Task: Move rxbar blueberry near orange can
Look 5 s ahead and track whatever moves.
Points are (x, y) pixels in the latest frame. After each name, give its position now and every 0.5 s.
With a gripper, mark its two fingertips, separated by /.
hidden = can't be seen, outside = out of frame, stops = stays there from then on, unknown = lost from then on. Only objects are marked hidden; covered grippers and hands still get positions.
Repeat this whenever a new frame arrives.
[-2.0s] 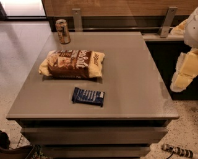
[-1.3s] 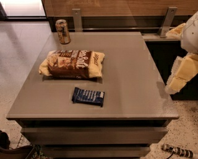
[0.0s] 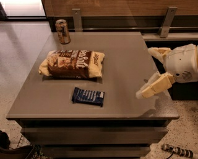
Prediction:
white gripper with yellow fingers: (138, 96)/(149, 50) (133, 97)/(146, 54) (128, 102)/(139, 57) (119, 110)/(127, 62) (106, 121)/(112, 70) (96, 121)/(105, 72) (89, 120)/(100, 73) (86, 119)/(98, 75) (86, 118)/(99, 77) (85, 113)/(93, 81) (84, 109)/(91, 84)

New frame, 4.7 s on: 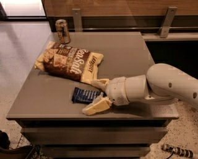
blue rxbar blueberry bar: (88, 97) (89, 97) (89, 97) (89, 95) (90, 83) (93, 64) (92, 45) (90, 29) (89, 26) (90, 27) (91, 29)
brown sea salt chip bag: (70, 63) (71, 64) (73, 65) stops
white gripper with yellow fingers: (84, 111)/(92, 82) (84, 108)/(90, 85) (84, 105)/(89, 87) (84, 99)/(88, 85) (84, 88)/(88, 73) (88, 67)/(93, 55) (88, 47)/(93, 38) (86, 31)/(92, 23) (85, 27)/(91, 21) (86, 28)/(92, 22) (87, 30)/(92, 24)

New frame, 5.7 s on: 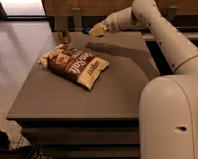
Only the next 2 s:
blue rxbar blueberry bar: (93, 32) (87, 35) (85, 36) stops
white gripper with yellow fingers: (89, 33)/(93, 27) (84, 36)/(88, 30) (81, 37)/(86, 32) stops

